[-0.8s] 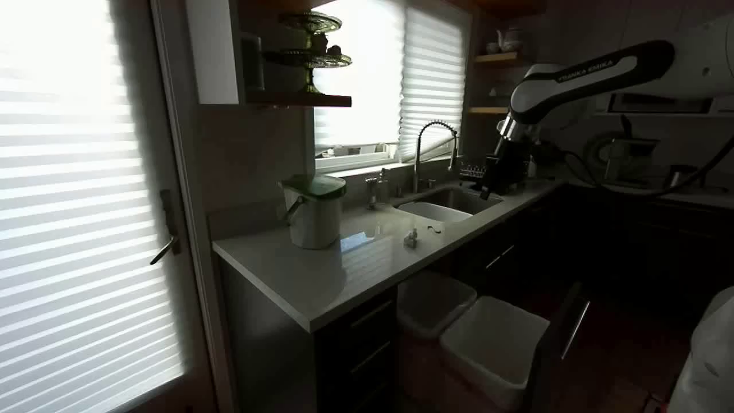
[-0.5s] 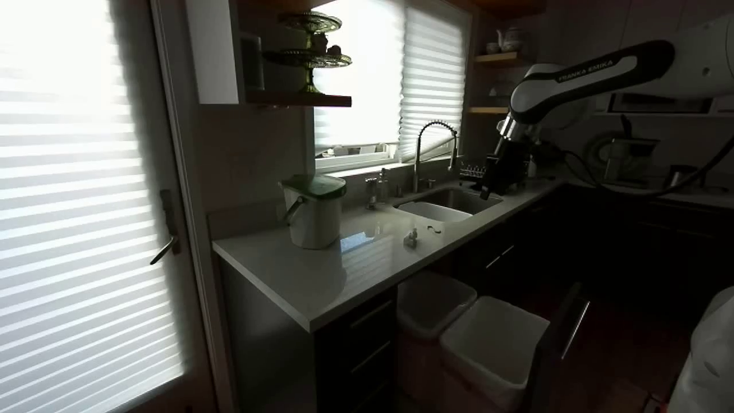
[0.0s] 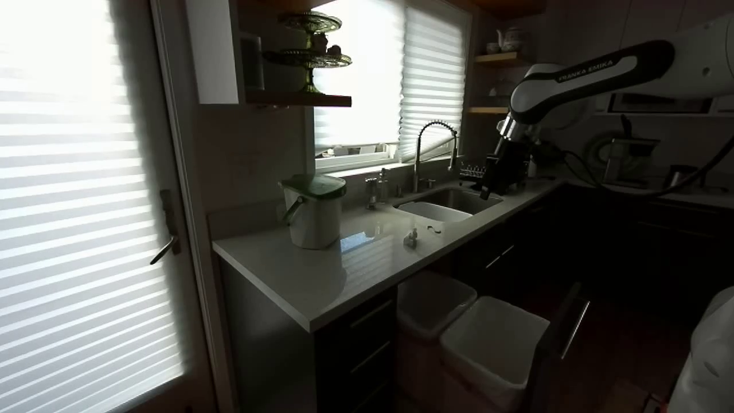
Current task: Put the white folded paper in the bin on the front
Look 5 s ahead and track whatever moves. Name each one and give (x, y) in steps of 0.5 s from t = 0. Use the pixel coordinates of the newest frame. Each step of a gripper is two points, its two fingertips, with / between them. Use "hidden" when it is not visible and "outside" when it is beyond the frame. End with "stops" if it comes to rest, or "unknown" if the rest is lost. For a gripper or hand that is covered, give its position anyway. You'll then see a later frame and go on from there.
white folded paper: (411, 237) (411, 237) (411, 237) (411, 237) (411, 237) (411, 237) (411, 237) (411, 237) (411, 237) (416, 236) (425, 234)
gripper: (499, 195)/(485, 200) (499, 195)/(485, 200) (496, 194)/(481, 198) (473, 205)/(454, 207) (454, 213)/(432, 209) (435, 220)/(413, 215) (431, 222)/(409, 216) (430, 225)/(409, 220) (424, 232)/(409, 227) (416, 234)/(413, 233) (418, 236)/(418, 236)

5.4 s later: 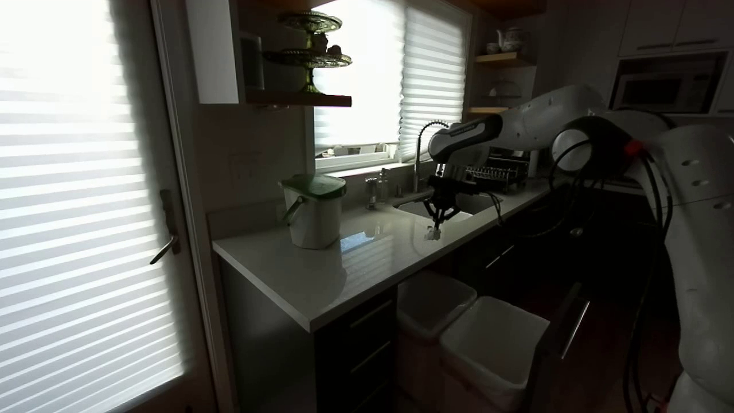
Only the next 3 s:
white folded paper: (432, 233) (466, 255) (494, 286) (508, 304) hidden hidden hidden
gripper: (437, 230)/(437, 230) (469, 247)/(469, 247) (502, 281)/(501, 281) (515, 289)/(503, 287) (516, 264)/(487, 261) (515, 231)/(485, 233) (534, 209)/(508, 216)

